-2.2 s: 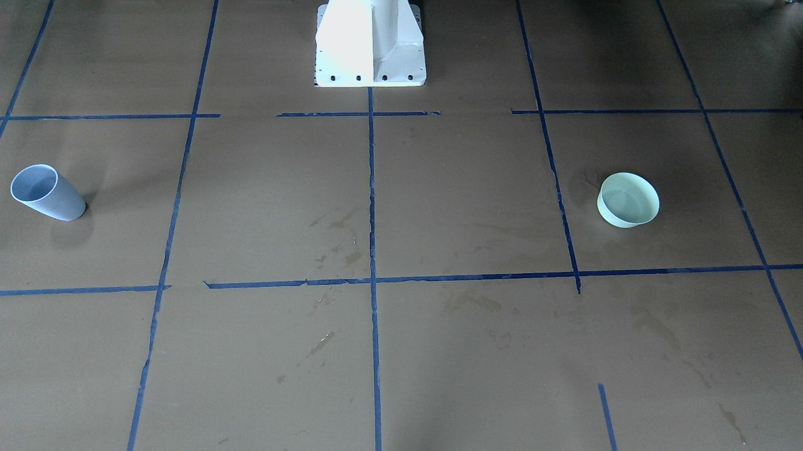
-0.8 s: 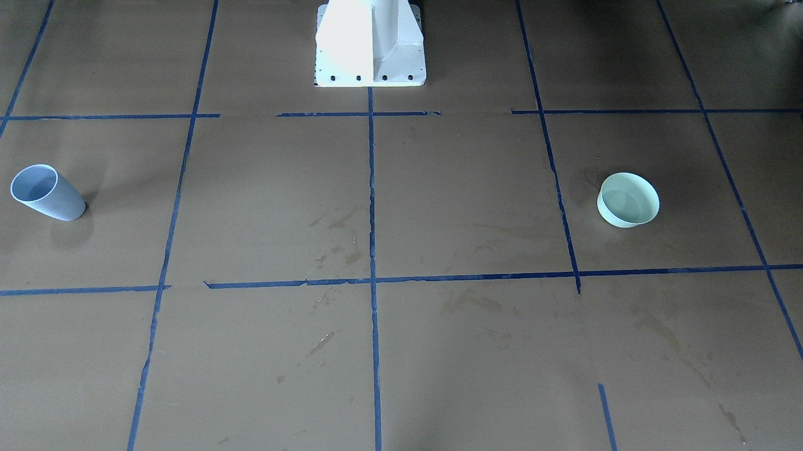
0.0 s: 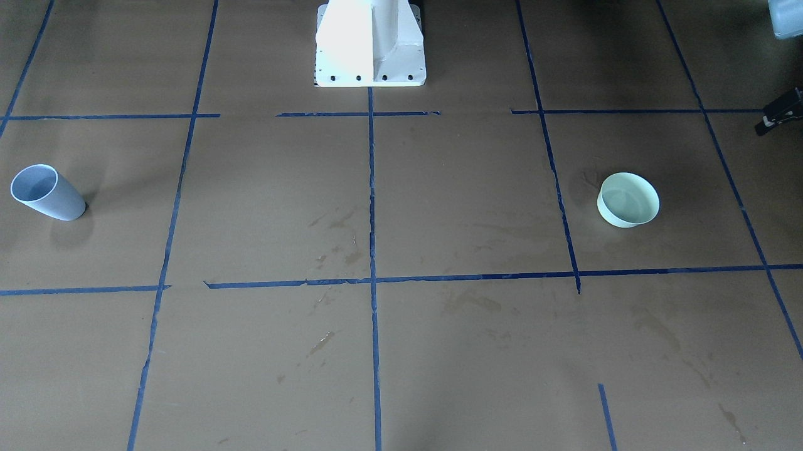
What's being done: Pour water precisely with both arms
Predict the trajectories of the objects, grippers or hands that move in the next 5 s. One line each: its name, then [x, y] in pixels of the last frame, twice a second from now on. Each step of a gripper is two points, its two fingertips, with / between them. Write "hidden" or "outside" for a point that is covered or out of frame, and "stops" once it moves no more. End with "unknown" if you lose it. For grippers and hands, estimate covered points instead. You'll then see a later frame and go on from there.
pale green bowl: [627, 200] [627, 200] [627, 200] [627, 200] [618, 201] [608, 201] [547, 201] [453, 200] [404, 200] [382, 202] [367, 203]
robot's left gripper: [795, 137]/[753, 135] [737, 156]/[698, 157] [691, 182]/[657, 183] [671, 192]/[639, 194] [659, 195]/[641, 196] [635, 199]/[634, 199] [566, 207]/[565, 207] [479, 207]/[479, 207] [412, 196]/[411, 196] [394, 200]/[393, 200] [397, 201]/[394, 201]

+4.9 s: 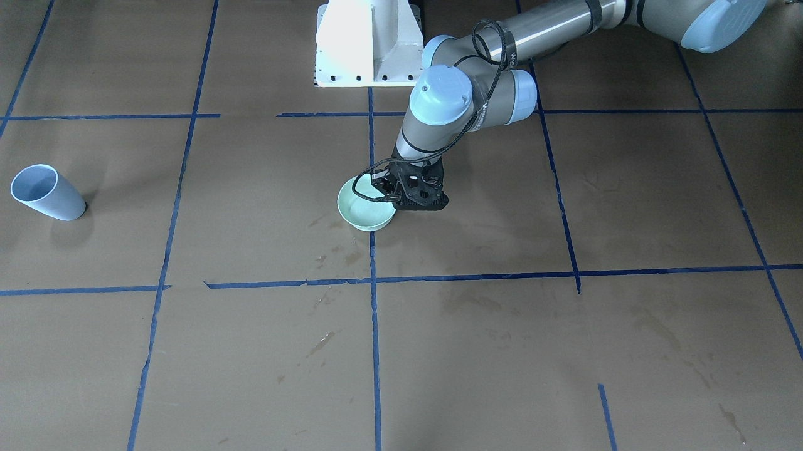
robot's left gripper: [396, 201]/[394, 201] [402, 200]/[387, 200] [421, 187]/[384, 184] [433, 179]/[396, 176] [454, 176]/[416, 172] [473, 176]/[435, 173] [482, 179]/[444, 176] [487, 180]/[448, 178] stops
robot's right gripper: outside outside outside outside outside [23, 135]/outside [34, 136]/outside [54, 147]/[8, 159] [57, 157]/[8, 165] [64, 160]/[16, 166] [66, 162]/[17, 168]

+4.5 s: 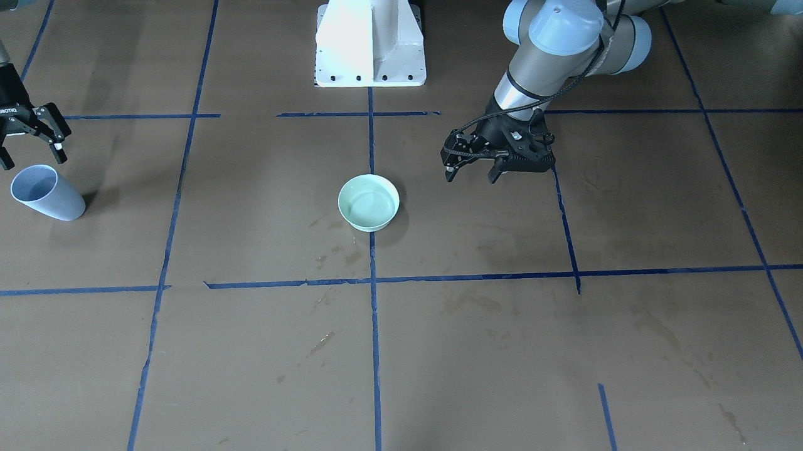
robot's right gripper: [64, 160]/[16, 166] [67, 162]/[17, 168] [69, 167]/[19, 171] [72, 172]/[23, 176] [74, 176]/[25, 180] [78, 183]/[29, 186] [88, 187]/[40, 192] [85, 187]/[37, 192] [79, 188]/[30, 193] stops

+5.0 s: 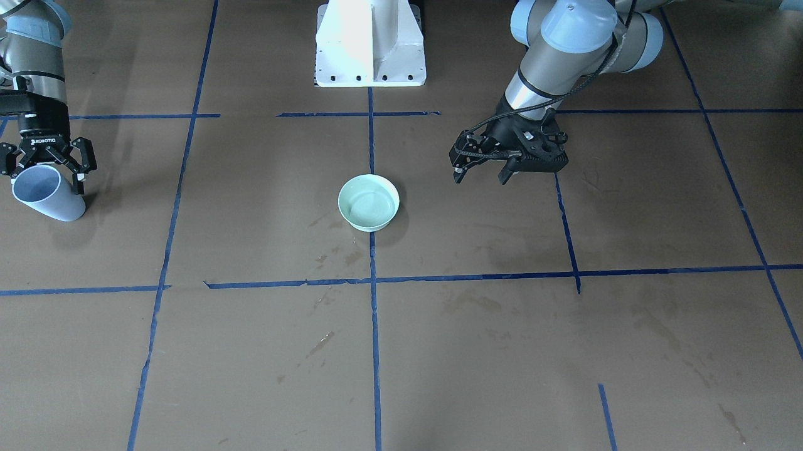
light blue cup: [48, 193] [48, 194] [52, 194] [62, 193] [72, 192] [129, 187] [215, 179] [285, 173] [307, 174] [314, 178] [319, 182]
robot's right gripper: [79, 194]/[29, 198] [76, 196]/[26, 200] [76, 199]/[28, 203] [70, 201]/[27, 205] [86, 200]/[39, 204] [145, 191]/[94, 193] [248, 185]/[200, 185] [313, 179]/[270, 178] [327, 180]/[288, 177] [337, 186]/[301, 182] [340, 189]/[307, 185]

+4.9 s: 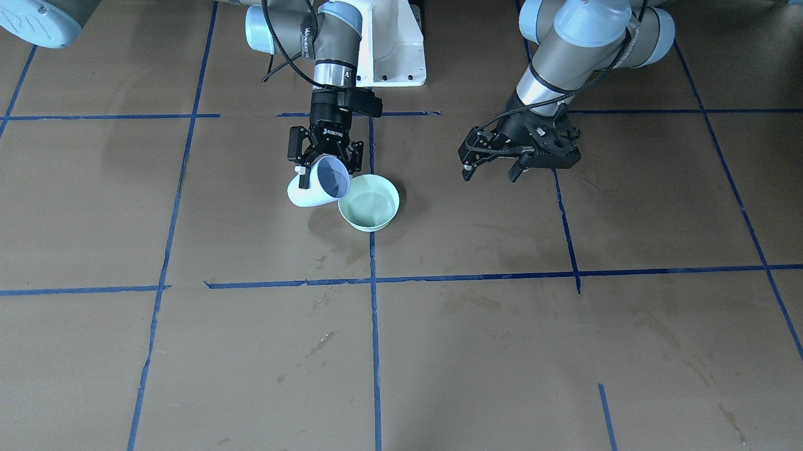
light blue cup: [320, 182] [317, 182] [314, 183] [311, 184] [319, 182] [327, 179] [335, 177] [283, 171] [193, 173] [102, 177] [60, 181]
robot's right gripper: [341, 189]/[307, 184] [337, 190]/[307, 184] [335, 191]/[307, 185] [331, 191]/[306, 185] [333, 190]/[308, 184] [348, 185]/[316, 180] [358, 181]/[319, 179] [311, 175]/[266, 177] [227, 173]/[183, 180] [123, 172]/[80, 180] [68, 186]/[28, 193]

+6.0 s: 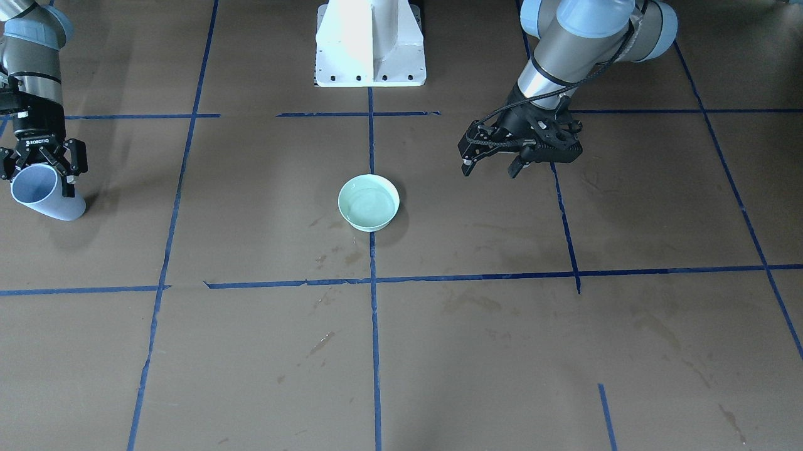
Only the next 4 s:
robot's left gripper: [508, 175]/[465, 173] [507, 175]/[465, 173] [508, 175]/[465, 173] [507, 175]/[465, 173] [507, 174]/[465, 172] [506, 172]/[464, 170] [506, 171]/[463, 168] [520, 168]/[477, 166] [526, 168]/[484, 167]
robot's right gripper: [68, 197]/[28, 202] [72, 197]/[32, 203] [76, 199]/[37, 205] [79, 196]/[33, 203] [74, 193]/[28, 200] [70, 187]/[23, 194] [63, 178]/[15, 186] [57, 179]/[8, 188] [25, 192]/outside

